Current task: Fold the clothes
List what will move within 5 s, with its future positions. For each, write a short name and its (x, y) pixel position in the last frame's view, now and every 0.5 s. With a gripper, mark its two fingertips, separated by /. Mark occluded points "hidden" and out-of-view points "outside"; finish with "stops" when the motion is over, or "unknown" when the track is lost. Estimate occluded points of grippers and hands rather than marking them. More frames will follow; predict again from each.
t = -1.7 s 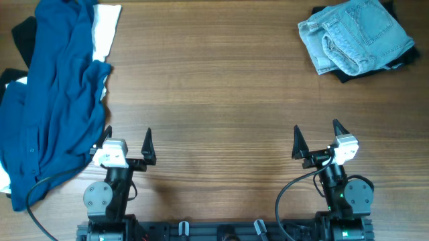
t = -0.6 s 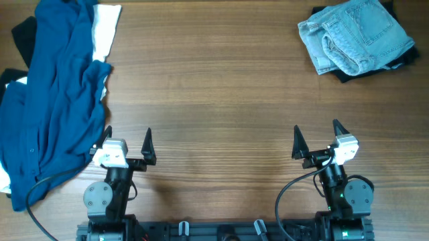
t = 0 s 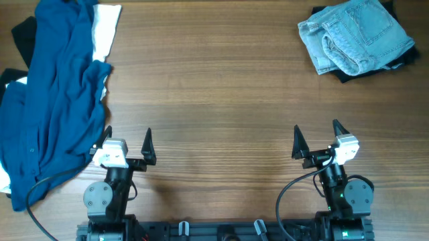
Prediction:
blue polo shirt: (55, 107) (55, 107) (55, 107) (56, 105) (64, 101) (82, 96) (84, 96) (84, 95) (100, 88) (152, 75) (194, 71)
white shirt with black print: (48, 104) (48, 104) (48, 104) (49, 103) (57, 104) (73, 108) (75, 108) (75, 108) (76, 109) (78, 110) (80, 111)
black garment: (35, 92) (35, 92) (35, 92) (35, 92) (41, 94) (56, 100) (58, 100) stops
robot's left gripper: (111, 127)/(148, 129) (109, 122)/(146, 124) (112, 101)/(146, 98) (93, 117)/(107, 113) (98, 89)/(104, 88) (128, 109)/(141, 106) (114, 145)/(139, 139) (127, 157)/(138, 153) (162, 90)/(162, 90) (281, 60)/(281, 60) (216, 78)/(246, 78)
robot's right gripper: (298, 126)/(333, 121) (308, 111)/(349, 102) (267, 53)/(292, 38) (262, 60)/(279, 55) (264, 58)/(280, 56) (261, 59)/(279, 57) (262, 59)/(282, 57) (263, 57)/(285, 57) (264, 58)/(284, 57) (333, 47)/(348, 56) (334, 44)/(349, 53)

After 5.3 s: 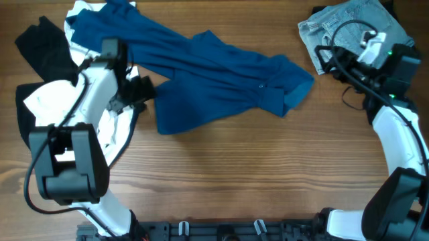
blue polo shirt: (197, 72) (197, 72) (197, 72) (194, 72) (214, 43) (219, 45) (220, 45) (205, 59) (186, 76) (192, 80) (208, 76)
white shirt with black print: (80, 110) (70, 100) (57, 104) (54, 107) (52, 108) (52, 108) (52, 108) (57, 103) (63, 97) (65, 94) (65, 94)
black garment: (60, 100) (52, 95) (44, 96) stops
robot's left gripper: (125, 111)/(152, 98) (78, 123)/(102, 104) (46, 101)/(72, 78) (86, 86)/(116, 70) (105, 80)/(135, 68) (111, 76)/(139, 64) (98, 63)/(125, 51) (111, 53)/(121, 49) (94, 34)/(94, 34) (79, 56)/(79, 56) (109, 47)/(120, 44)
robot's right gripper: (313, 49)/(330, 55) (294, 52)/(313, 57) (292, 73)/(314, 80) (270, 103)/(284, 107) (319, 18)/(324, 19) (244, 70)/(267, 70) (243, 96)/(253, 97) (246, 95)/(247, 95) (271, 64)/(271, 65) (324, 47)/(325, 48) (318, 52)/(318, 52)

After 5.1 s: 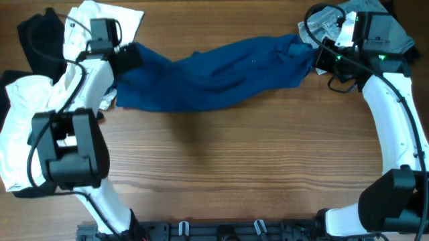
blue polo shirt: (210, 76) (212, 76) (218, 107) (223, 138) (204, 107) (198, 101) (198, 104) (199, 109) stops
robot's left gripper: (107, 68)/(136, 58) (120, 111)/(146, 102) (123, 100)/(123, 100) (20, 100)/(20, 100) (31, 25)/(31, 25) (87, 23)/(87, 23) (85, 77)/(91, 75) (61, 100)/(96, 77) (101, 179)/(113, 149) (99, 158)/(99, 158) (99, 158)/(99, 158)
robot's right gripper: (316, 54)/(317, 54) (316, 54)/(316, 54) (315, 55)/(316, 55) outside outside (293, 16)/(293, 16) (306, 71)/(306, 71) (316, 64)/(347, 71) (272, 102)/(300, 101) (255, 120)/(278, 115) (260, 175)/(281, 177)

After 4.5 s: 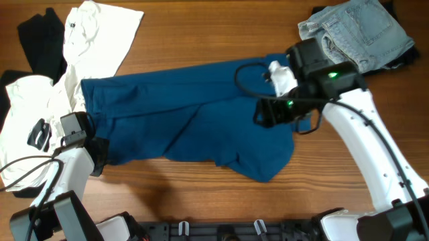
blue polo shirt: (200, 113) (199, 112) (197, 110) (196, 109) (195, 106) (196, 106) (195, 109) (205, 115) (214, 119) (217, 117) (217, 116)
robot's left gripper: (99, 158)/(99, 158) (99, 158)/(99, 158) (99, 158)/(99, 158) (99, 158)/(99, 158) (99, 156)/(99, 156) (99, 156)/(99, 156) (108, 154)/(108, 154) (76, 166)/(76, 166) (97, 149)/(97, 149) (94, 139)/(120, 121) (120, 128)/(124, 125)
robot's right gripper: (255, 120)/(278, 115) (260, 175)/(281, 177) (266, 173)/(273, 175) (260, 126)/(260, 126) (243, 127)/(260, 125) (248, 143)/(249, 143) (282, 138)/(283, 138) (311, 117)/(311, 117) (286, 91)/(287, 91) (276, 78)/(304, 79) (276, 77)/(304, 78)

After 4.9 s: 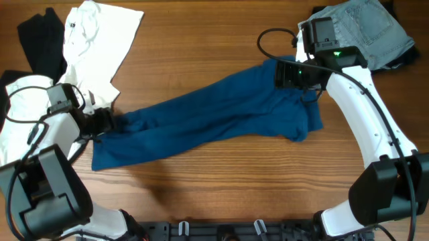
blue polo shirt: (217, 117) (217, 110) (218, 104) (227, 103) (227, 103) (229, 104) (235, 106) (234, 107) (230, 108) (217, 112) (205, 117)
robot's left gripper: (101, 131)/(118, 123) (84, 97)/(84, 96) (146, 73)/(146, 73) (196, 81)/(223, 80) (168, 84)/(186, 83) (200, 98)/(201, 98) (201, 132)/(231, 137) (134, 96)/(165, 88) (128, 93)/(159, 85) (72, 96)/(101, 79) (73, 103)/(101, 86)
robot's right gripper: (276, 78)/(304, 79) (280, 76)/(286, 76) (271, 82)/(273, 82) (270, 82)/(273, 82) (270, 80)/(274, 81) (272, 81)/(275, 81) (284, 80)/(293, 82) (281, 101)/(307, 108) (298, 88)/(299, 88) (237, 80)/(238, 79) (174, 136)/(187, 122)

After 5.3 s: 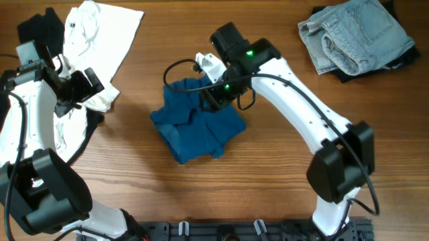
blue polo shirt: (197, 119) (210, 104) (221, 91) (224, 84) (242, 48) (284, 21) (362, 7) (356, 29) stops
robot's left gripper: (75, 103)/(103, 86) (78, 102)/(105, 85) (79, 95)/(105, 78) (65, 96)/(94, 80) stops
robot's right gripper: (203, 109)/(215, 100) (215, 123)/(227, 115) (241, 62)/(262, 55) (193, 124)/(212, 101) (213, 102)/(215, 101) outside outside (327, 5)/outside (344, 29)/(372, 34) outside outside

